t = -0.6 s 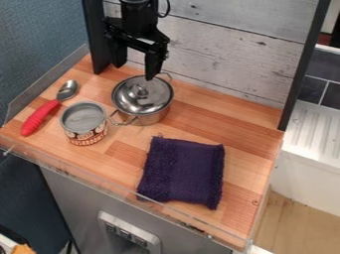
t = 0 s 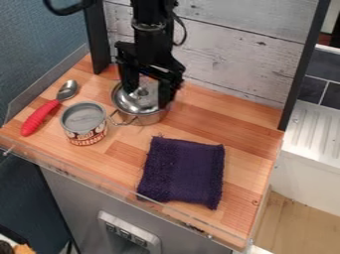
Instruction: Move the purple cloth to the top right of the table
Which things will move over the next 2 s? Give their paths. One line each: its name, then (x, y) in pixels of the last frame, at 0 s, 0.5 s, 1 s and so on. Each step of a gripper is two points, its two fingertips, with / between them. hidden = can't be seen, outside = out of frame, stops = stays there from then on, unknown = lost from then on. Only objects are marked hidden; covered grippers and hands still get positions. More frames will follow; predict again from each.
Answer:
purple cloth: (183, 172) (183, 172) (183, 172) (209, 145) (233, 121)
black robot gripper: (130, 93)/(163, 108) (155, 144)/(191, 160) (165, 166)/(200, 185) (191, 141)/(224, 157) (216, 116)/(248, 133)

